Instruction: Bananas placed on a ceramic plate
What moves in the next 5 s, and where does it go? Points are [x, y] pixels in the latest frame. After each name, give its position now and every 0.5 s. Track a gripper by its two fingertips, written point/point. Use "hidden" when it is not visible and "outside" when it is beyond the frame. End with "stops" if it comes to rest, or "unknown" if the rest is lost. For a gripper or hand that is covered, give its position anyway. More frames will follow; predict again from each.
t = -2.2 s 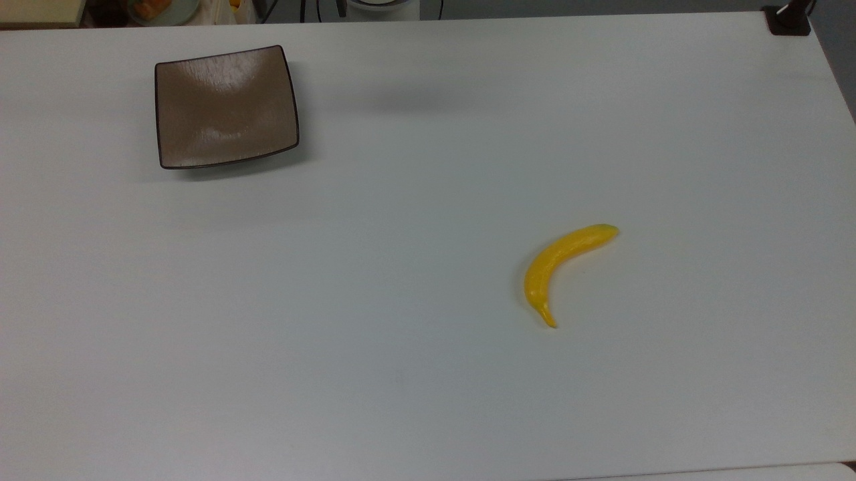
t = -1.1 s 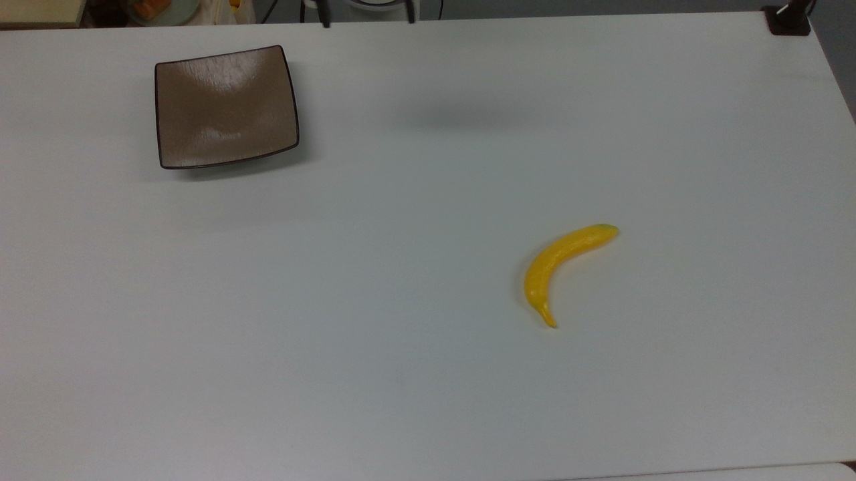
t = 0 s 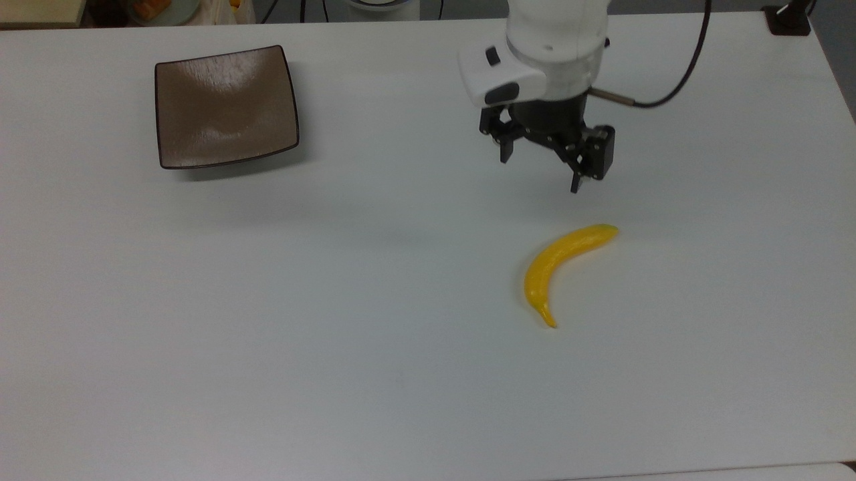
yellow banana: [560, 263] [560, 263] [560, 263] [560, 263] [560, 263] [560, 263] [559, 260] [561, 249] [559, 201] [501, 112] [398, 31]
gripper: [508, 157]/[573, 185] [518, 203]/[575, 233] [527, 222]/[581, 250] [527, 232]/[580, 259] [526, 240]/[576, 265] [530, 246]/[569, 266] [540, 254]/[557, 262] [539, 253]/[556, 261] [548, 209]/[568, 217] [486, 112]/[508, 119] [371, 22]/[395, 24]

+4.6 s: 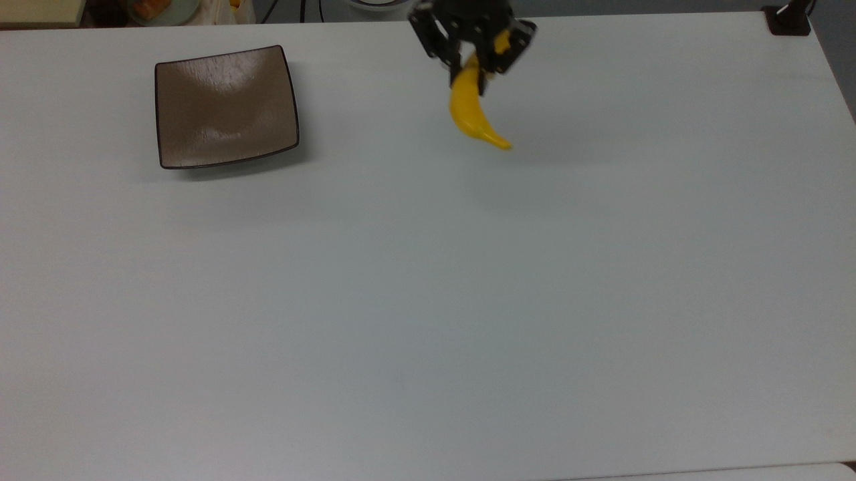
yellow banana: [479, 86] [369, 16] [260, 11] [212, 52] [203, 86] [205, 96] [211, 99] [216, 105] [221, 110] stops
gripper: [459, 86]/[482, 92] [340, 12]/[364, 13] [230, 11]/[252, 13] [187, 54]/[206, 59] [183, 90]/[199, 96] [189, 101]/[201, 106] [197, 100]/[207, 106] [198, 101]/[211, 109] [184, 87]/[217, 103] [191, 25]/[245, 28] outside

